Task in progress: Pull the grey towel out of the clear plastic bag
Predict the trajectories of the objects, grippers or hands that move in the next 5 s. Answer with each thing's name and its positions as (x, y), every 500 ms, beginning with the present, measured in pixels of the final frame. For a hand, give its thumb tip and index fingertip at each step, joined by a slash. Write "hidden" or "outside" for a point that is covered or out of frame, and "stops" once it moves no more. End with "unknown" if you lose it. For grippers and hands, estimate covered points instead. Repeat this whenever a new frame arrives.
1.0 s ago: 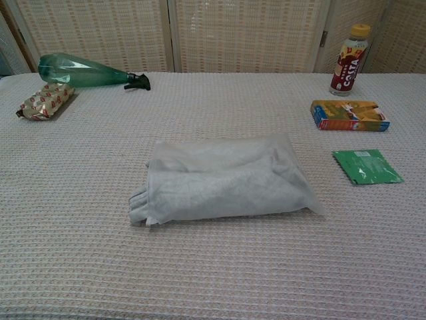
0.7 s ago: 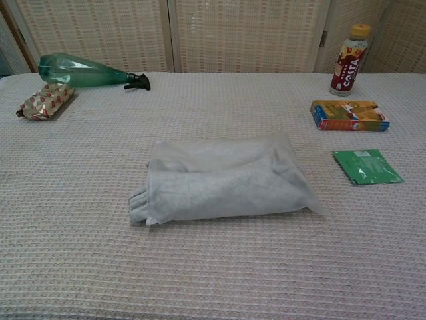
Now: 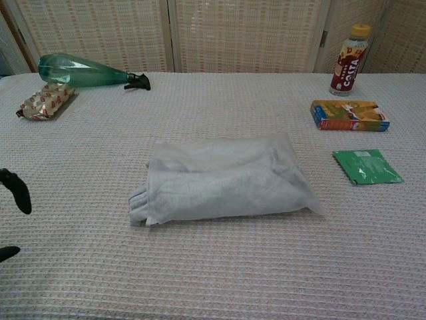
left robot hand: (19, 249)/(29, 213) (85, 235)/(94, 208) (118, 229)/(125, 207) (134, 224)/(140, 202) (142, 216)/(145, 203) (145, 216)/(147, 207) (147, 220)/(149, 211) (149, 218)/(151, 208) (144, 209)/(146, 200) (140, 205)/(143, 196) (142, 205)/(144, 196)
right robot hand: outside outside outside outside outside outside outside (368, 224)/(376, 203) (338, 213)/(347, 197) (317, 215)/(324, 197) (310, 209)/(318, 193)

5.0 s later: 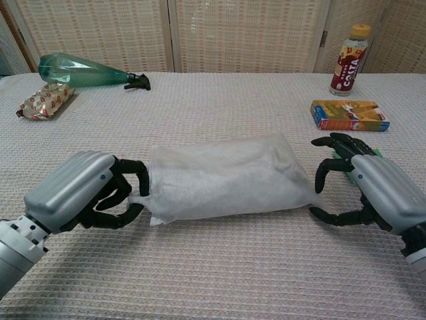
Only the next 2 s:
grey towel: (222, 182) (223, 181) (221, 180) (165, 182) (138, 193)
clear plastic bag: (230, 179) (231, 178) (239, 176) (281, 173) (312, 177)
left robot hand: (142, 205)/(144, 196) (140, 203)/(142, 194) (129, 194)/(132, 186) (71, 170)/(73, 163) (44, 184)/(57, 140)
right robot hand: (310, 209)/(318, 193) (312, 198)/(320, 195) (322, 190)/(330, 188) (366, 169)/(375, 166) (407, 174)/(413, 169)

